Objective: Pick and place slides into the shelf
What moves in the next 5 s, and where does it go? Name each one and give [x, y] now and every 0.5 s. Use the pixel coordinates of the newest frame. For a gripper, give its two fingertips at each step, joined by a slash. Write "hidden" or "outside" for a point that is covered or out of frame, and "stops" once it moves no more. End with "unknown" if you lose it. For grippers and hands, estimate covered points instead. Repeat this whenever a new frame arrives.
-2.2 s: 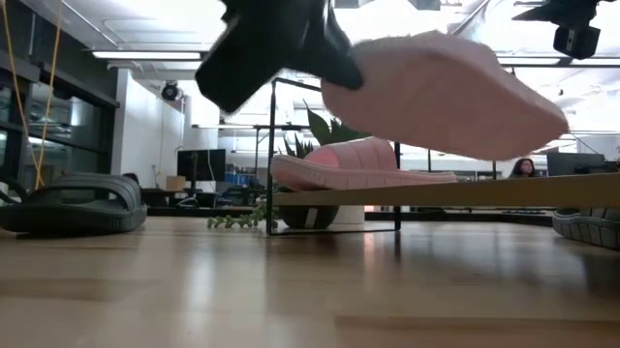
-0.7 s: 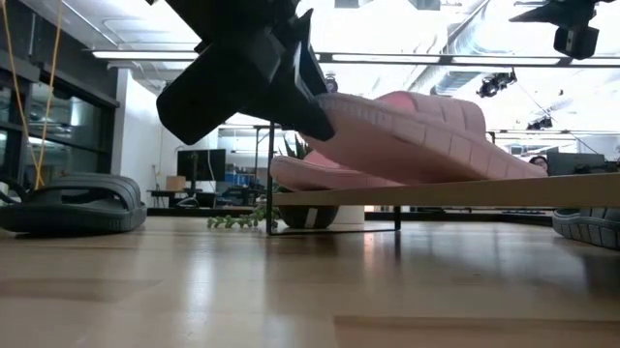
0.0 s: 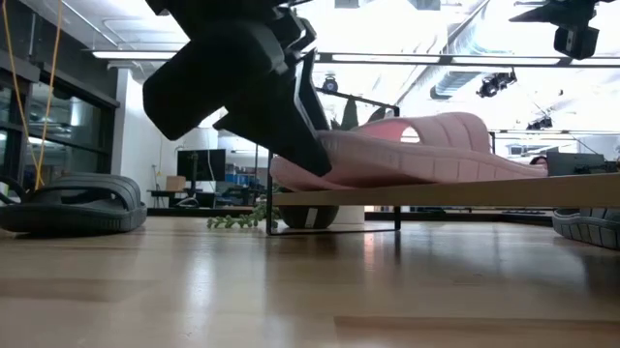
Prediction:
pink slide sandal: [429, 155] [426, 150] [425, 154] [423, 157] [423, 157] [423, 157] [423, 157] [423, 157] [423, 157] [419, 157] [416, 157]
robot's left gripper: [336, 121]/[333, 138] [338, 102]/[339, 108] [316, 116]/[311, 126] [302, 16]/outside outside outside outside outside stops
robot's right gripper: [511, 0]/[510, 20] [511, 0]/[510, 20] outside/[512, 19] [530, 17]/[532, 37] [548, 43]/[557, 62] [527, 81]/[544, 112] [518, 131]/[539, 159] [508, 143]/[527, 171] [507, 154]/[527, 182] [501, 167]/[513, 184] [494, 171]/[502, 181]

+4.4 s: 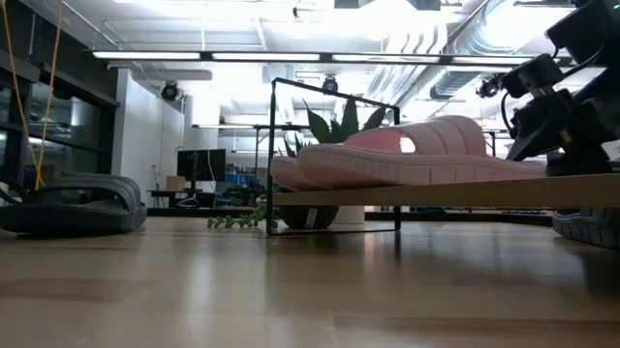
robot's right gripper: [505, 165]/[520, 185] [495, 170]/[503, 181] [490, 170]/[498, 181] [477, 163]/[494, 186] [470, 159]/[486, 180] [524, 109]/[538, 129] [577, 108]/[593, 134] [596, 108]/[607, 136] [615, 127]/outside outside [618, 167]/outside

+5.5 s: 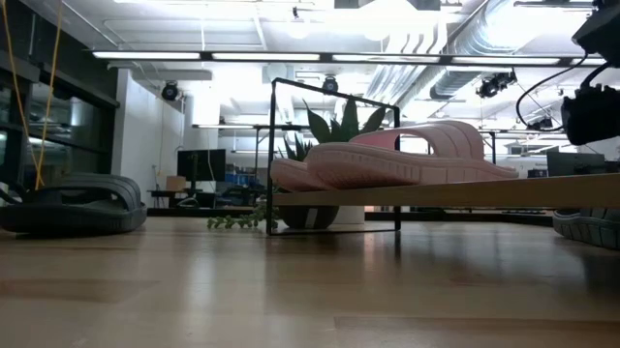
black slide sandal: [599, 218] [600, 218] [597, 217] [583, 216] [566, 214] [551, 213] [543, 207] [535, 198] [520, 174] [502, 131] [482, 73]
robot's right gripper: outside outside outside [593, 188]/[593, 188] [562, 190]/[562, 190] [545, 190]/[545, 190] [531, 189]/[531, 189] [519, 185]/[519, 185] [497, 162]/[497, 162] [486, 119]/[486, 119] [468, 63]/[468, 63]

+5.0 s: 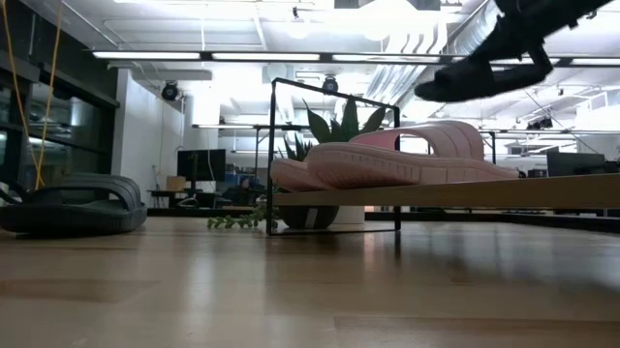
black slide sandal: [482, 73] [478, 30] [462, 21] [457, 16] [455, 11] [494, 10] [524, 17] [541, 28] [558, 39] [567, 59] [569, 68]
robot's right gripper: [468, 63]/[468, 63] [463, 20]/[463, 20] outside outside outside outside outside outside outside [590, 16]/[590, 16] [595, 1]/[595, 1]

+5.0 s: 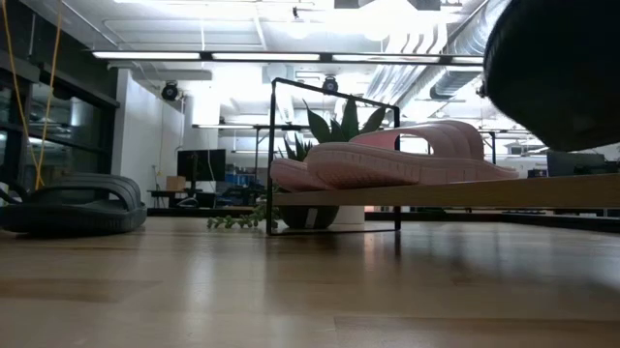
black slide sandal: [569, 68] [559, 28] [512, 8] [473, 2] [450, 1] [444, 1] stops
robot's right gripper: [595, 1]/[595, 1] outside outside outside outside outside outside outside outside outside outside

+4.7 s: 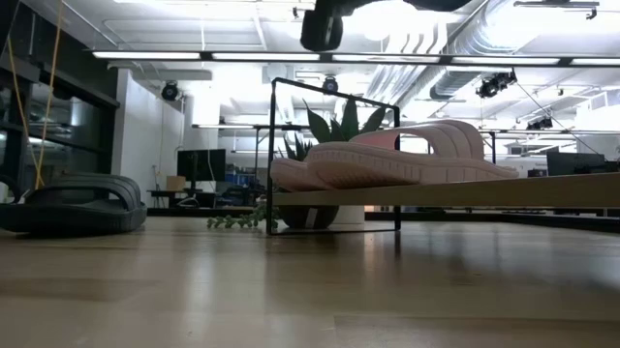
black slide sandal: [438, 1] [441, 0] [447, 0] [451, 0] hidden hidden hidden hidden hidden hidden hidden

